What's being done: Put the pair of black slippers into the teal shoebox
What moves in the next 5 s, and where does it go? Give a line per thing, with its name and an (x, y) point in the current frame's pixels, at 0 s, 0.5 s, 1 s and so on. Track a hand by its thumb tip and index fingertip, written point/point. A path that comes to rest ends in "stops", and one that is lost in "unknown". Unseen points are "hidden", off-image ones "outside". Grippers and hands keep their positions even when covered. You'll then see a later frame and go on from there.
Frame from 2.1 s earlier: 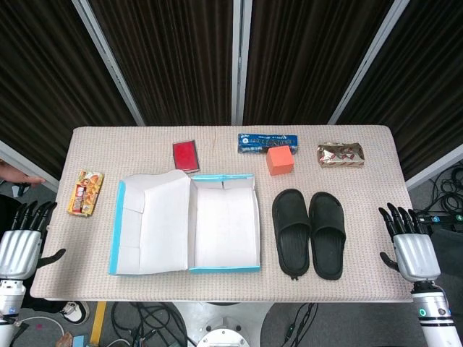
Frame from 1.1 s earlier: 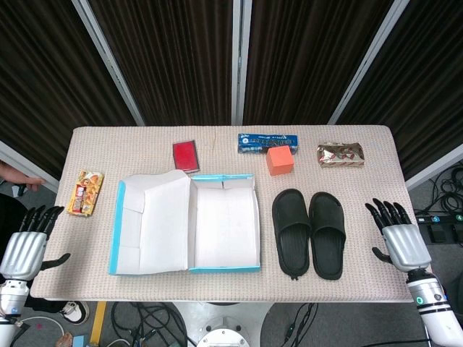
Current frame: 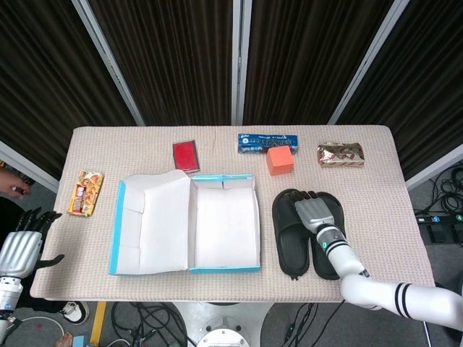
black slipper: (292, 233) (291, 232) (291, 232) (291, 233) (292, 234) (294, 229) (298, 212) (287, 197) (265, 191) (235, 202) (209, 214)
left robot hand: (64, 256)/(61, 214) (61, 257)/(59, 215) (59, 257)/(57, 215) (60, 258)/(59, 216) (60, 259)/(59, 217) (61, 260)/(61, 218) (64, 259)/(64, 217) (63, 255)/(62, 213) (58, 252)/(55, 209) (51, 251)/(47, 208) (46, 249)/(40, 205)
right robot hand: (302, 228)/(289, 194) (294, 226)/(278, 192) (292, 224)/(278, 191) (293, 223)/(282, 192) (294, 223)/(285, 194) (297, 219)/(289, 190) (306, 206)/(299, 173) (302, 198)/(293, 159) (284, 196)/(273, 152) (253, 202)/(240, 163) (227, 210)/(210, 175)
human hand: (22, 196)/(30, 192) (4, 218)/(15, 215) (6, 199)/(14, 196) (5, 201)/(13, 198) (10, 213)/(12, 219) (21, 179)/(13, 190) (24, 169)/(17, 171) (26, 169)/(15, 175) (28, 169)/(12, 179) stops

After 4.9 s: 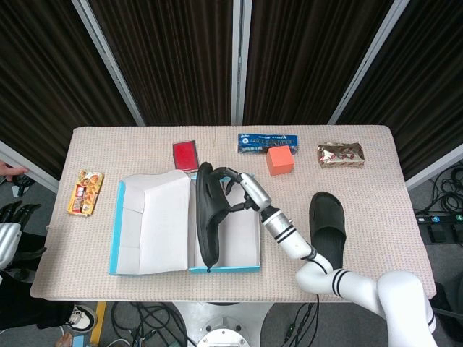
black slipper: (211, 213) (205, 216) (202, 218) (203, 219) (203, 221) (203, 222) (205, 225) stops
left robot hand: (46, 249)/(41, 205) (43, 249)/(36, 205) (42, 248)/(34, 205) (42, 248)/(34, 205) (41, 248)/(33, 205) (40, 248)/(32, 205) (40, 249)/(31, 206) (41, 249)/(33, 206) (44, 247)/(38, 204) (51, 247)/(46, 204) (56, 249)/(52, 207)
right robot hand: (228, 210)/(211, 174) (221, 212)/(205, 178) (217, 213)/(201, 181) (217, 214)/(202, 182) (217, 214)/(203, 184) (218, 216)/(203, 187) (220, 219)/(203, 190) (216, 223)/(198, 187) (232, 215)/(215, 172) (296, 206)/(281, 163) (339, 221)/(324, 181)
human hand: (28, 170)/(11, 179) (30, 171)/(14, 179) (30, 171)/(19, 178) (31, 171)/(24, 178) (31, 171)/(23, 178) (30, 171)/(22, 177) (30, 171)/(22, 177) (31, 171)/(24, 177) (31, 171)/(24, 178) (21, 189)/(22, 192) (4, 217)/(13, 212)

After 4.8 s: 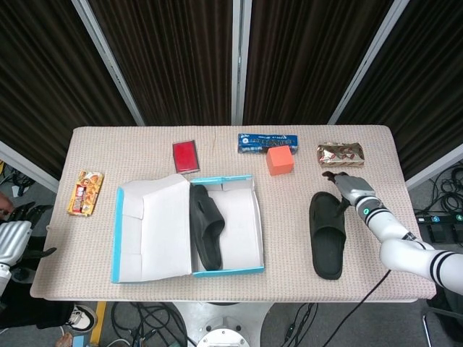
black slipper: (327, 235) (327, 235) (327, 235) (327, 235) (326, 237) (322, 222) (303, 197) (265, 203) (245, 212) (240, 220) (237, 222)
left robot hand: (56, 249)/(53, 206) (56, 250)/(51, 207) (54, 251)/(50, 209) (54, 251)/(50, 210) (55, 252)/(51, 210) (56, 252)/(53, 210) (57, 250)/(53, 207) (54, 248)/(49, 206) (51, 249)/(46, 206) stops
right robot hand: (336, 215)/(323, 174) (343, 231)/(326, 192) (339, 232)/(321, 195) (337, 231)/(320, 197) (335, 228)/(320, 199) (333, 215)/(320, 185) (320, 198)/(308, 156) (284, 202)/(269, 161) (263, 209)/(246, 172) (256, 214)/(238, 180) (252, 216)/(234, 185)
human hand: (4, 215)/(13, 211) (4, 219)/(13, 213) (9, 206)/(18, 204) (5, 208)/(13, 210) (5, 214)/(15, 213) (5, 222)/(15, 216) (4, 221)/(13, 216) outside (1, 215)/(4, 210) (1, 211)/(5, 198) (2, 210)/(7, 194)

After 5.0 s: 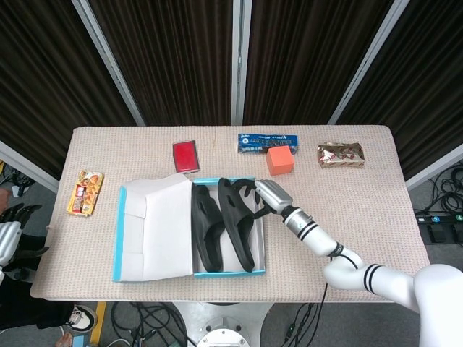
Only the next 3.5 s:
black slipper: (208, 227) (208, 227) (211, 229) (217, 234) stops
black slipper: (237, 222) (237, 222) (241, 227) (246, 233) stops
teal shoebox: (190, 228) (190, 228) (192, 229) (198, 234) stops
right robot hand: (252, 216)/(234, 185) (252, 215)/(232, 185) (252, 217)/(232, 189) (255, 227)/(232, 191) (253, 228)/(229, 181) (249, 240)/(226, 206) (250, 238)/(231, 191) (321, 224)/(314, 178)

